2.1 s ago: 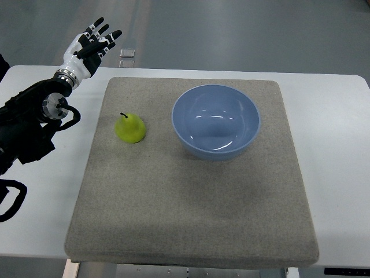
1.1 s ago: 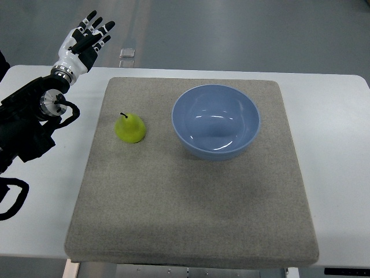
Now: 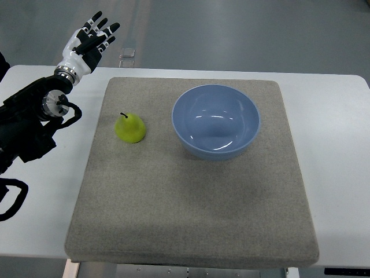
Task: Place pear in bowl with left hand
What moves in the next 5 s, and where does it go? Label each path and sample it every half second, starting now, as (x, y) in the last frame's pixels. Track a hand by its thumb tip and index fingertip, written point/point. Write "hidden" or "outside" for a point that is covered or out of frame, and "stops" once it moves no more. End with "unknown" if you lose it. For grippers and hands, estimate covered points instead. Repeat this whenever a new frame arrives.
black and white robot hand: (118, 25)/(101, 12) (130, 31)/(115, 8) (131, 50)/(126, 14) (118, 80)/(129, 38) (96, 108)/(123, 67) (101, 125)/(137, 90) (113, 131)/(150, 101) (115, 138)/(150, 110) (117, 141)/(153, 114) (119, 143)/(155, 119) (122, 143)/(153, 122)

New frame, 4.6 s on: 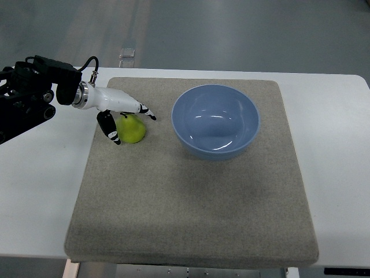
green pear: (130, 128) (132, 127) (133, 126) (153, 94) (191, 98) (195, 107) (199, 116) (214, 127) (227, 132) (221, 127) (221, 128)
black and white robot hand: (119, 144)/(155, 119) (122, 142)/(153, 122) (125, 141)/(150, 124) (146, 113)/(172, 93) (181, 117)/(213, 98) (186, 125)/(216, 106) (190, 133)/(219, 115) (193, 138)/(226, 115) (189, 126)/(226, 93) (181, 103)/(213, 64) (163, 76)/(181, 32)

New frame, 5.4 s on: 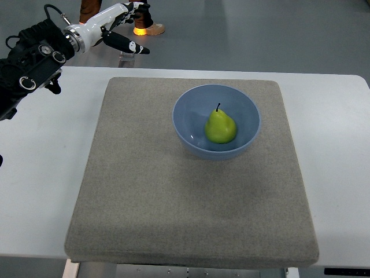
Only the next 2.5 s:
black and white robot hand: (148, 52)/(149, 6) (131, 25)/(111, 0) (131, 25)/(109, 8) (128, 25)/(108, 14) (123, 24)/(105, 15) (119, 22)/(102, 16)

